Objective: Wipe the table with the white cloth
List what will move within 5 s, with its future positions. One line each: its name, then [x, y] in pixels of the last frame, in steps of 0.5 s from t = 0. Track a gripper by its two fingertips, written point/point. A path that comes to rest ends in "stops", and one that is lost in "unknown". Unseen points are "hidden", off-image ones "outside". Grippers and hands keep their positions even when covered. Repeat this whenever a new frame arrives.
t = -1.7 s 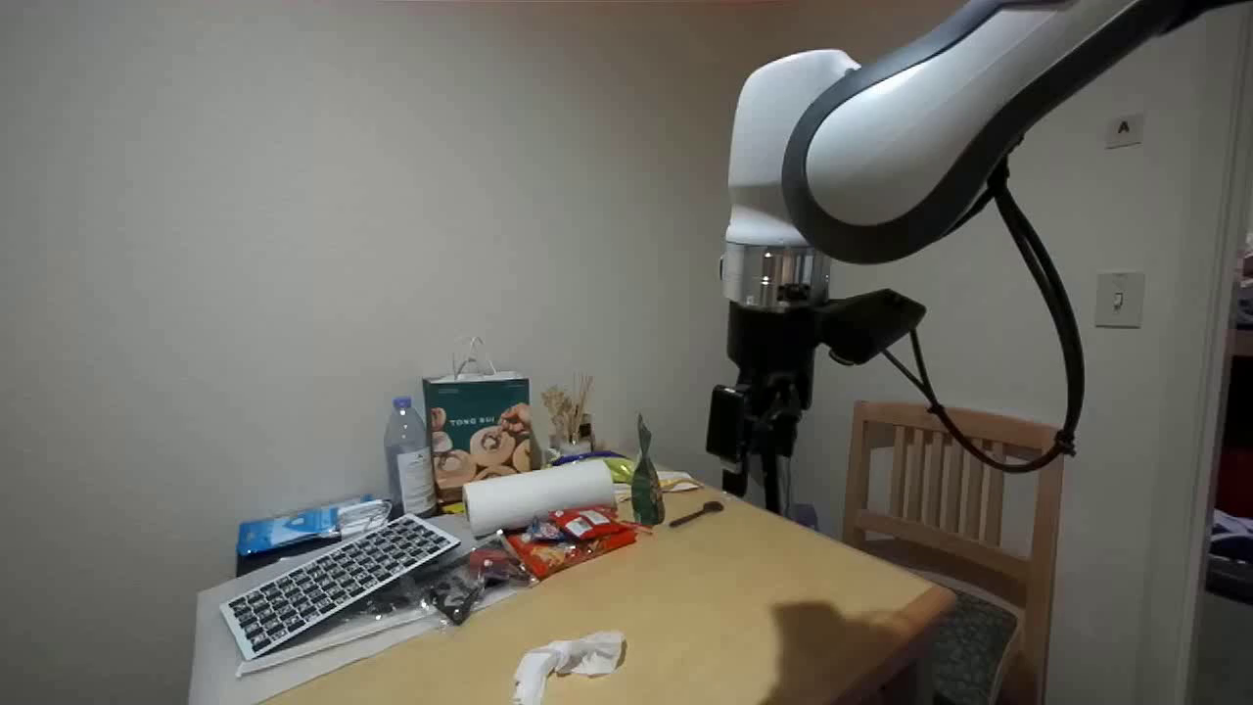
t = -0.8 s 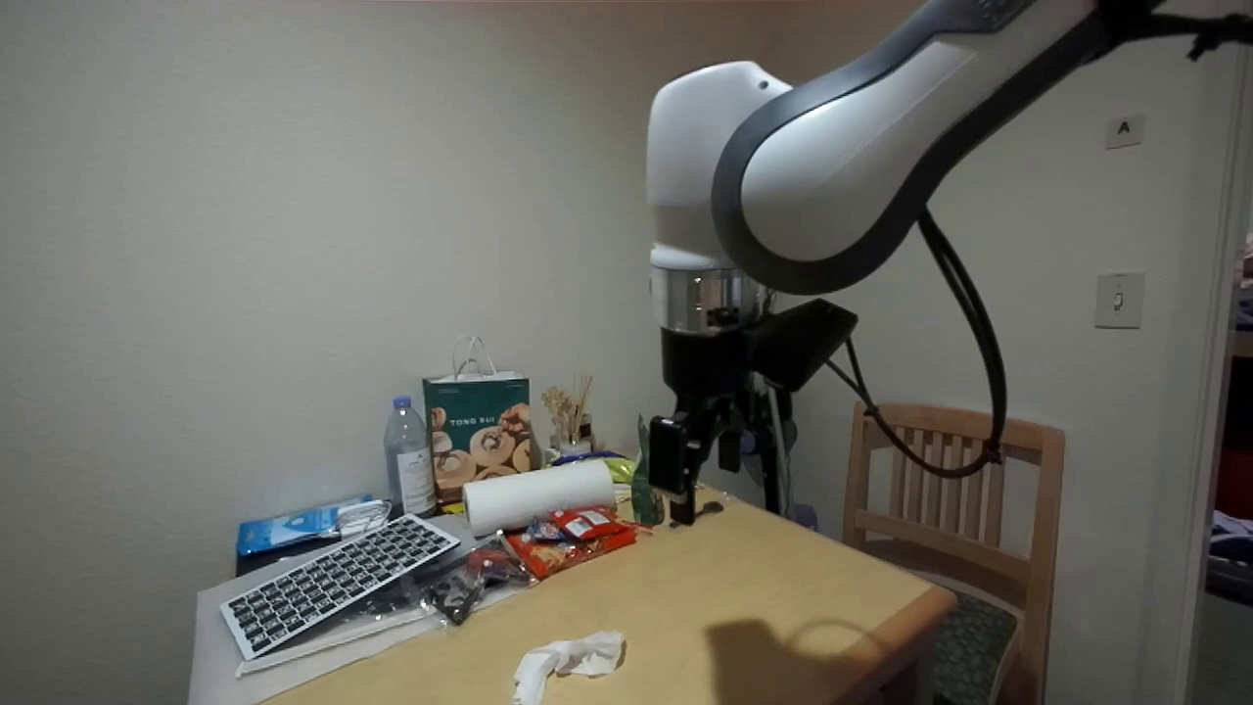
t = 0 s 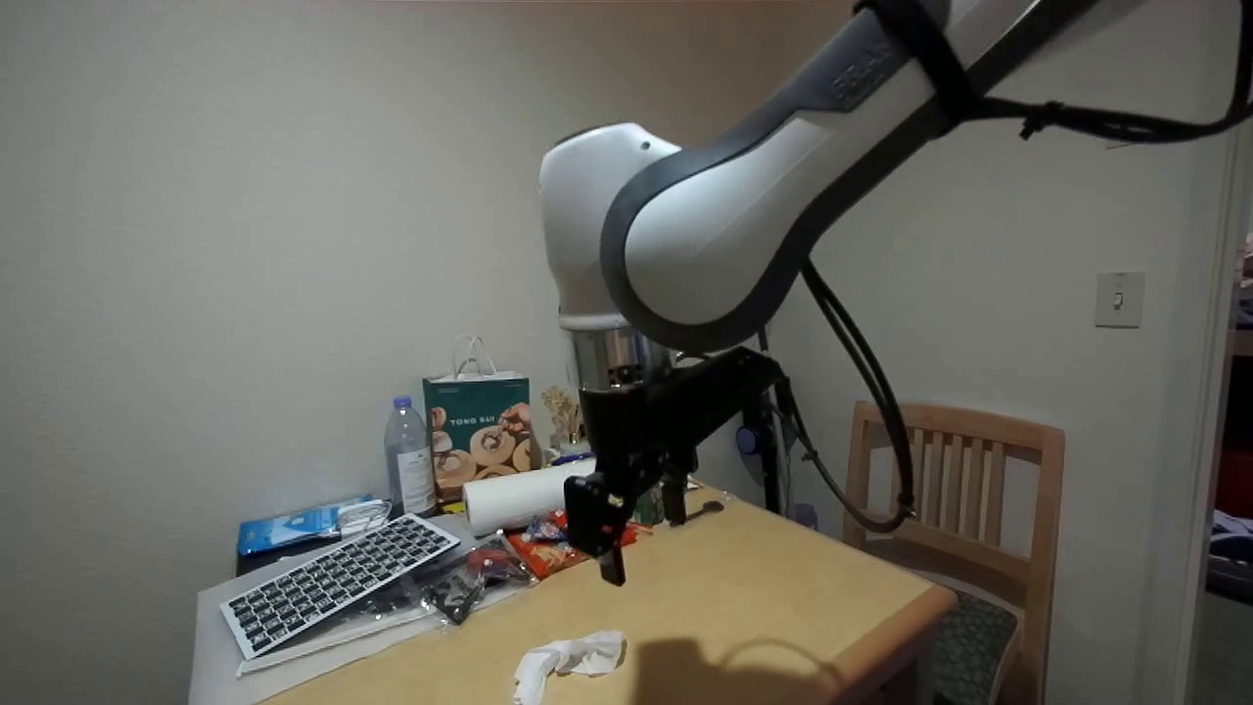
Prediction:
gripper: [674, 525]/[616, 579] [659, 582]/[598, 638] [651, 582]/[593, 639] [614, 615]/[563, 680] [606, 619]/[556, 684] [576, 640]/outside [548, 627]/[497, 687] [569, 582]/[513, 621] [609, 607]/[546, 653] [610, 616]/[548, 665] [602, 639]/[558, 685]

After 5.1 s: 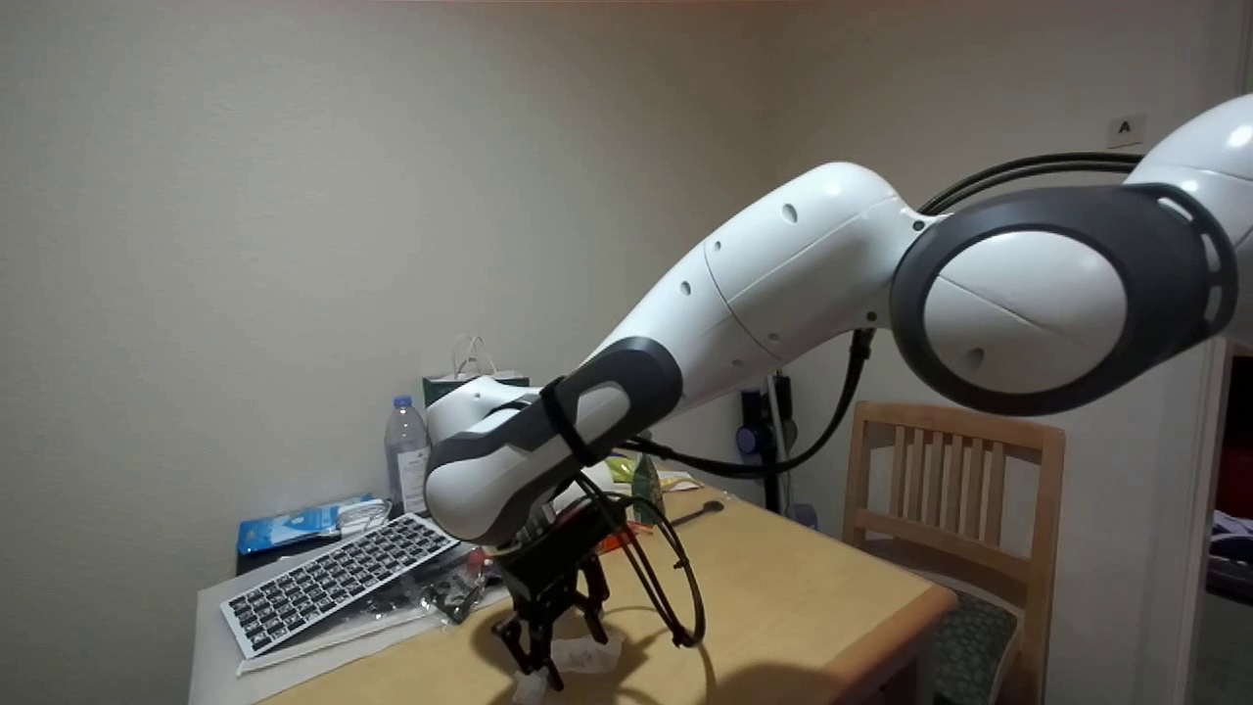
gripper: [601, 642]/[559, 685] [582, 650]/[568, 665] [578, 651]/[563, 667] [589, 634]/[554, 680] [597, 632]/[561, 685] [601, 662]/[588, 686] [594, 659]/[580, 686] [572, 640]/[539, 700] [572, 607]/[535, 670] [575, 618]/[542, 676] [570, 650]/[557, 678]

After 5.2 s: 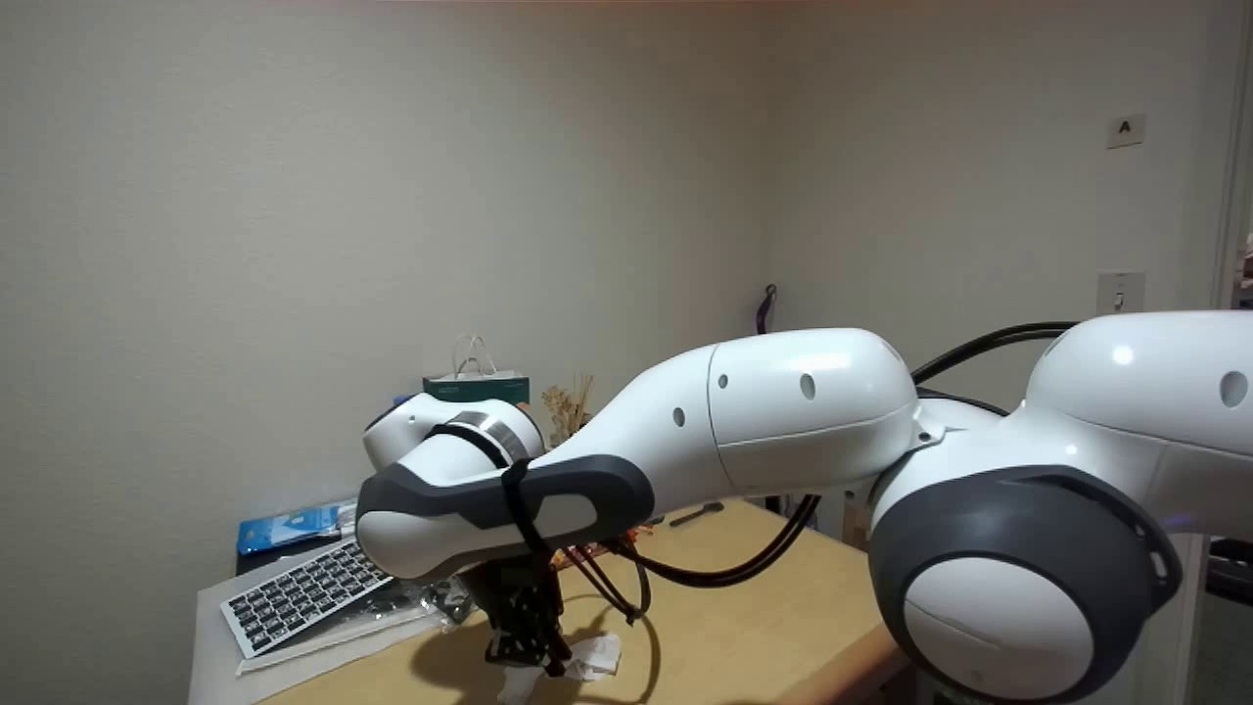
white cloth: [560, 666] [560, 668] [560, 668] [560, 668] [564, 671] [591, 677] [644, 680] [674, 682] [742, 678] [795, 638] [804, 627]
gripper: [566, 657]/[560, 672] [562, 669]/[561, 673] [565, 654]/[552, 684] [578, 635]/[554, 693] [597, 652]/[584, 686] [601, 673]/[600, 676] [681, 671]/[679, 675] [703, 677]/[701, 681] [784, 668]/[782, 671] [829, 636]/[827, 638] [842, 625]/[839, 627]

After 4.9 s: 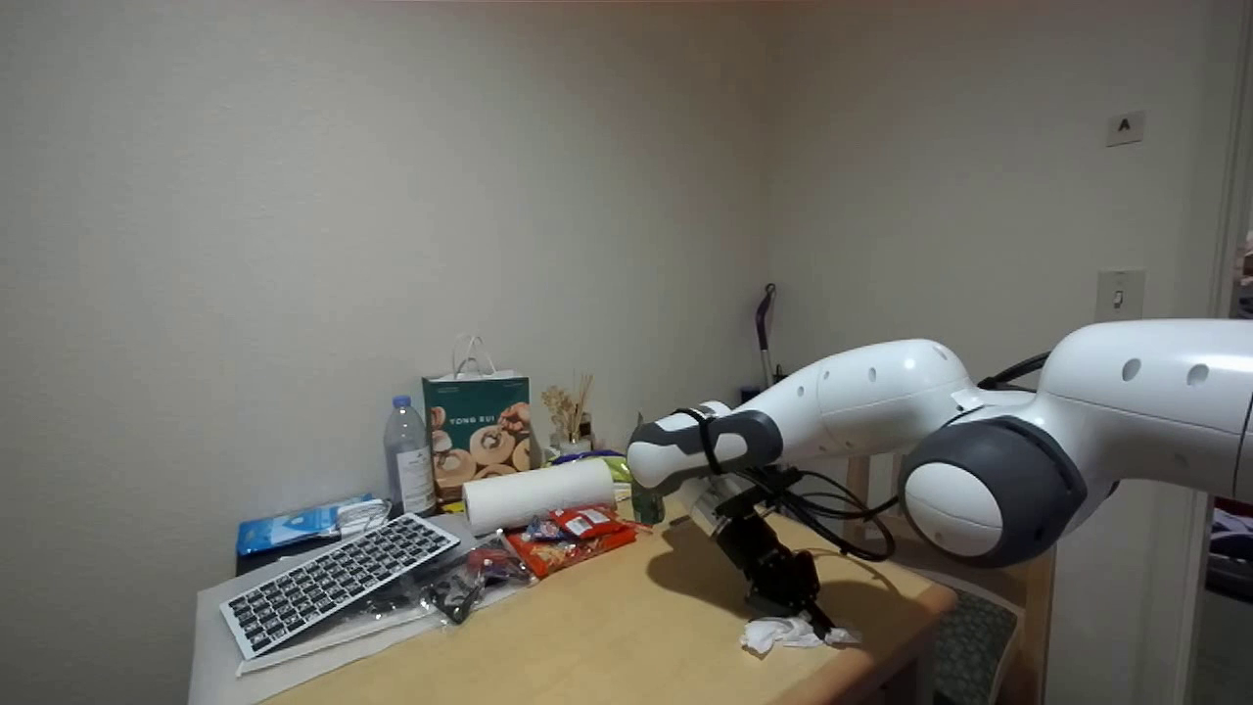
white cloth: [797, 634] [823, 607] [830, 588] [834, 575] [835, 572] [836, 569] [790, 606] [770, 628] [752, 656] [726, 695] hidden
gripper: [831, 634]/[829, 637] [857, 610]/[854, 612] [852, 602]/[849, 603] [867, 581]/[864, 582] [867, 581]/[863, 581] [877, 575]/[873, 575] [797, 609]/[793, 610] [780, 627]/[777, 629] [757, 679]/[754, 682] outside outside

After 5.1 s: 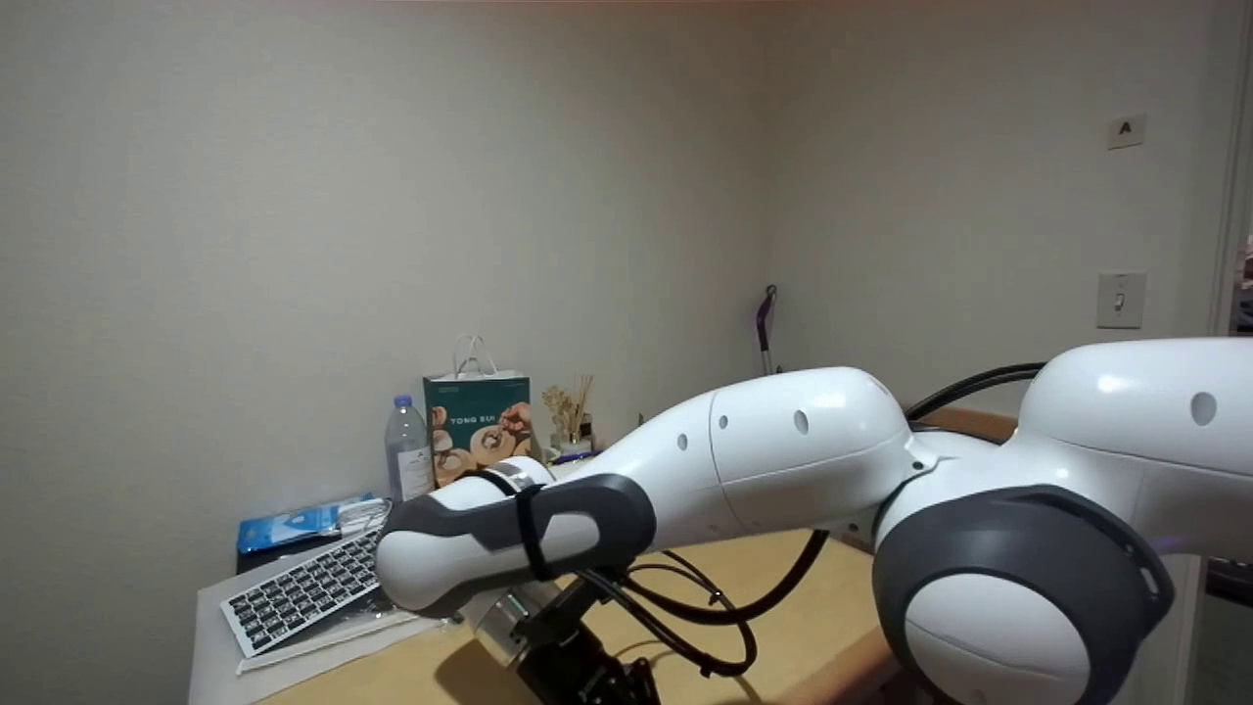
white cloth: hidden hidden hidden hidden [718, 619] [733, 611] [779, 584] [806, 572] [814, 555] [785, 564] [749, 579]
gripper: outside outside [706, 697]/[703, 701] [722, 681]/[719, 684] [747, 630]/[743, 632] [756, 623]/[752, 624] [806, 593]/[802, 594] [832, 581]/[828, 581] [827, 567]/[824, 567] [807, 566]/[804, 566] [734, 594]/[730, 595]

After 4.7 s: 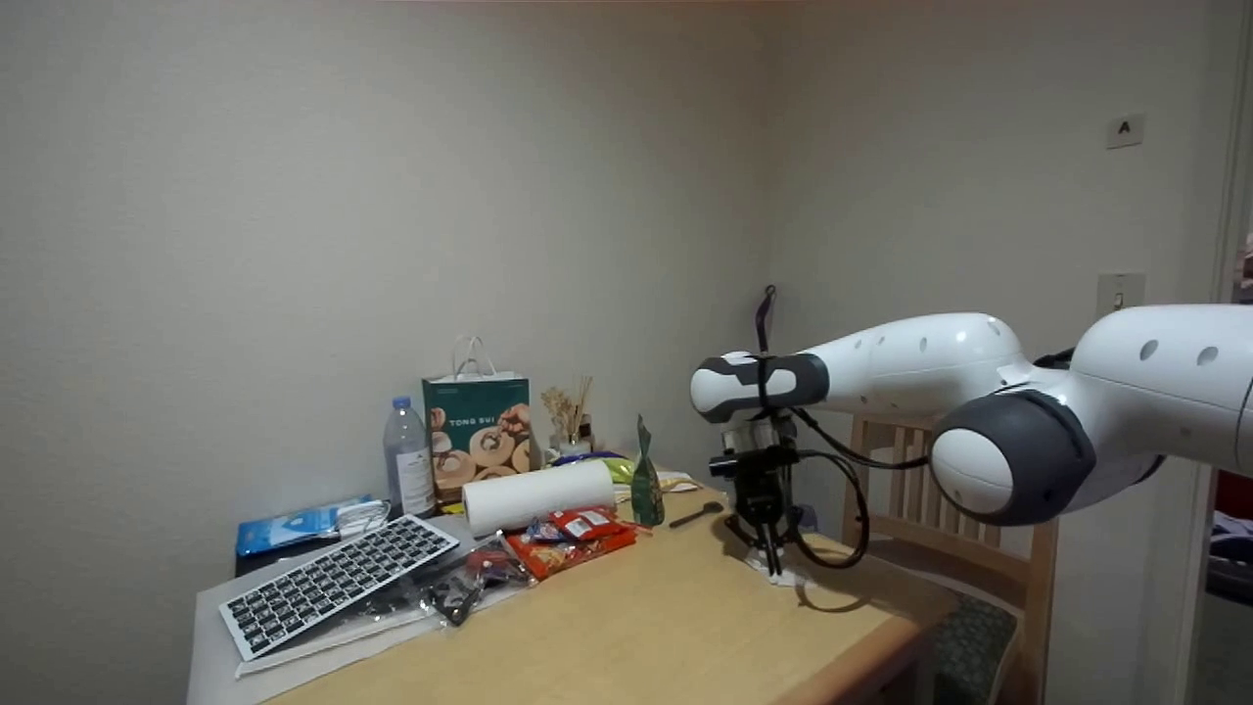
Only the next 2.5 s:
white cloth: [773, 568] [737, 584] [700, 601] [654, 634] [634, 636] [626, 631]
gripper: [779, 574]/[775, 575] [733, 594]/[729, 596] [711, 604]/[708, 606] [650, 644]/[646, 647] [647, 640]/[637, 647] [611, 569]/[571, 589]

